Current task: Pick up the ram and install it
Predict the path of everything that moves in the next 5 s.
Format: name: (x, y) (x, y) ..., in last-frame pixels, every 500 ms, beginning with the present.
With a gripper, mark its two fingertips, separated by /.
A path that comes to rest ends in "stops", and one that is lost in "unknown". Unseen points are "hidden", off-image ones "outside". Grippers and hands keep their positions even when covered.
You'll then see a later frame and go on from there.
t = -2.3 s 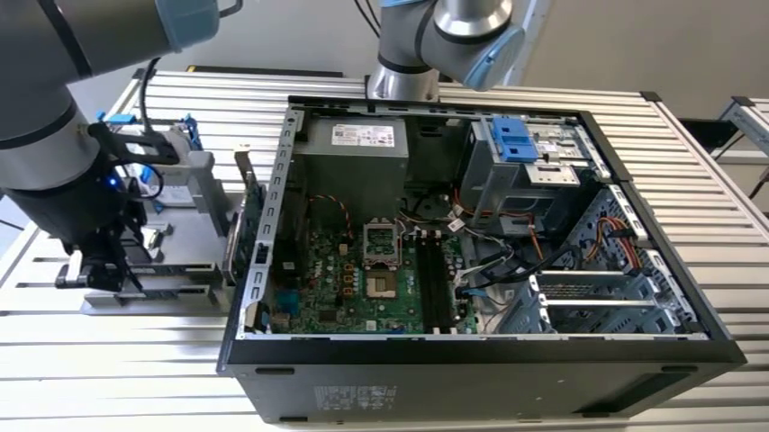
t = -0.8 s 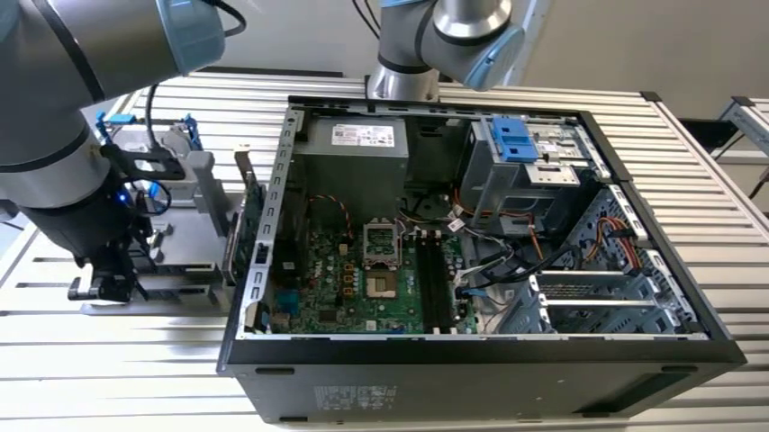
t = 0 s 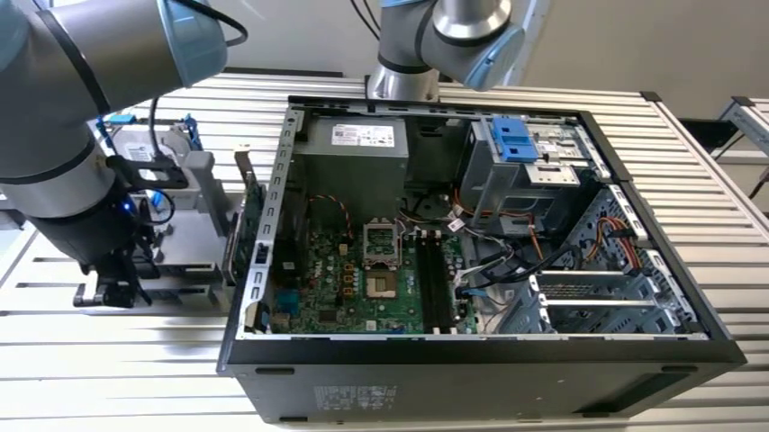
gripper: (154, 256)/(134, 320) (155, 259)/(135, 322) (156, 260)/(136, 323) (156, 260)/(136, 323) (156, 260)/(136, 323) (151, 295)/(151, 295) stops

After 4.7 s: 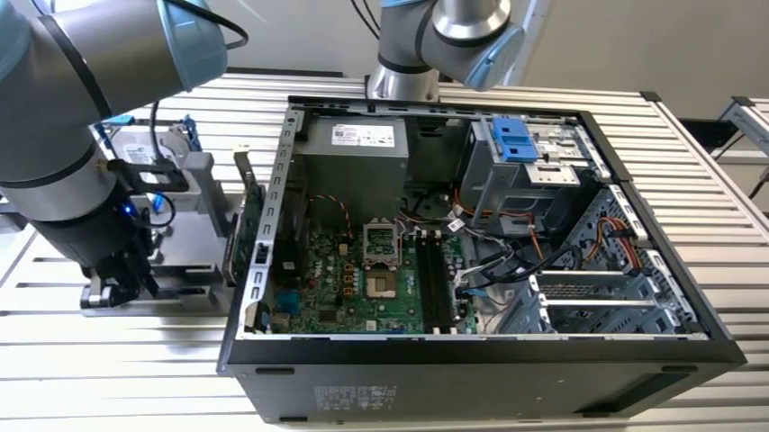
green RAM stick: (148, 294) (146, 292) (145, 291) (144, 289) (143, 288) (142, 286) (141, 284) (140, 282) stops
gripper: (149, 293)/(149, 293) (148, 292)/(148, 292) (146, 290)/(146, 290) (145, 288)/(145, 288) (145, 287)/(145, 287) (144, 287)/(144, 287) (143, 285)/(143, 285) (141, 283)/(141, 283) stops

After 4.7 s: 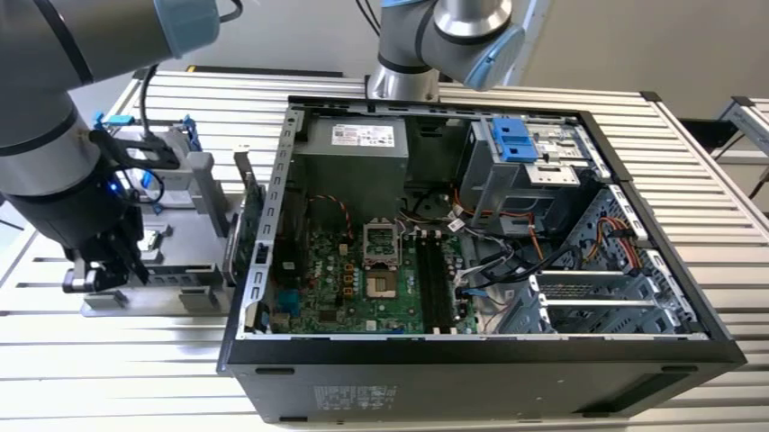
green RAM stick: (137, 280) (136, 278) (136, 277) (134, 275) (132, 273) (131, 271) (128, 268) (126, 266) (123, 262) (120, 259) (117, 256)
gripper: (139, 281)/(139, 281) (139, 280)/(139, 280) (138, 278)/(138, 278) (136, 277)/(136, 277) (135, 274)/(135, 274) (133, 272)/(133, 272) (131, 270)/(131, 270) (128, 266)/(128, 266) (125, 262)/(125, 262) (123, 259)/(123, 259) (120, 255)/(120, 255)

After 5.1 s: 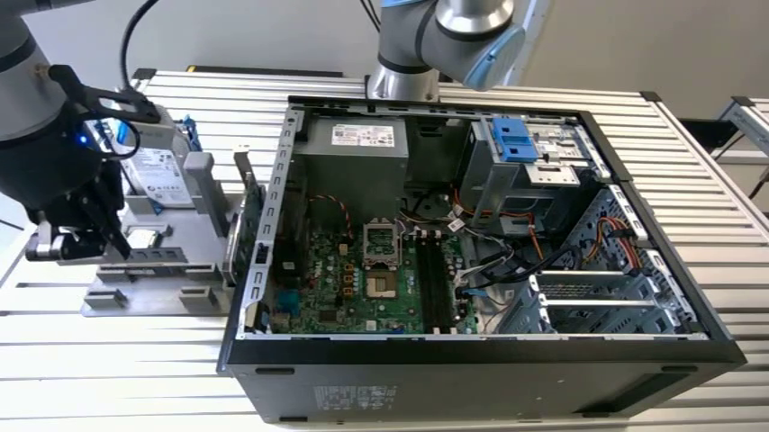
green RAM stick: (117, 256) (114, 253) (112, 250) (110, 247) (107, 243) (104, 240) (102, 236) (99, 232) (97, 229) (93, 225) (89, 220)
gripper: (120, 255)/(120, 255) (117, 251)/(117, 251) (114, 248)/(114, 248) (112, 245)/(112, 245) (109, 241)/(109, 241) (107, 239)/(107, 239) (105, 235)/(105, 235) (101, 231)/(101, 231) (98, 227)/(98, 227) (95, 223)/(95, 223) (92, 219)/(92, 219)

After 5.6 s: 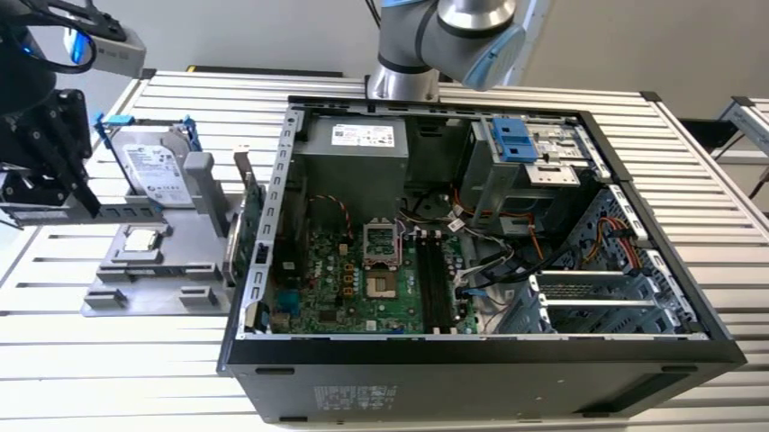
green RAM stick: (84, 215) (81, 210) (78, 205) (75, 200) (72, 198) (71, 197) (72, 197) (76, 197) (82, 197) (88, 197) (94, 197)
gripper: (87, 213)/(87, 213) (84, 208)/(84, 208) (79, 201)/(79, 201) (76, 198)/(76, 198) (73, 194)/(73, 194) (72, 193)/(72, 193) (72, 193)/(72, 193) (77, 194)/(77, 194) (84, 194)/(84, 194) (91, 194)/(91, 194) (96, 194)/(96, 194)

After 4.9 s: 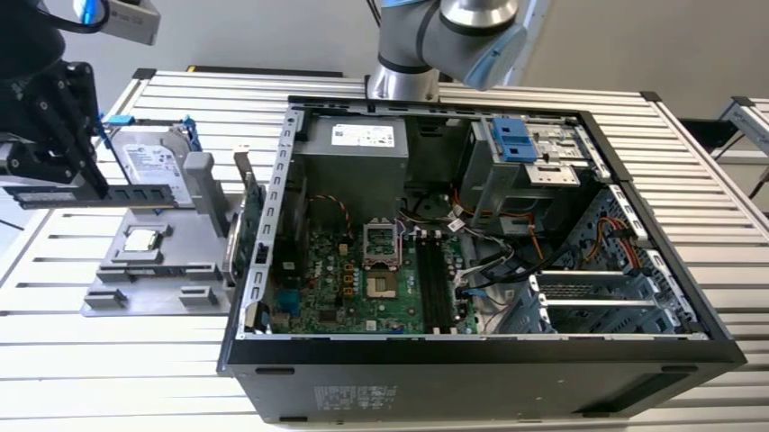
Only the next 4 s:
green RAM stick: (93, 197) (99, 197) (106, 197) (113, 197) (121, 197) (129, 197) (137, 197) (146, 198) (154, 198)
gripper: (95, 194)/(95, 194) (101, 194)/(101, 194) (108, 194)/(108, 194) (115, 194)/(115, 194) (123, 195)/(123, 195) (131, 195)/(131, 195) (139, 195)/(139, 195) (148, 195)/(148, 195) (156, 195)/(156, 195)

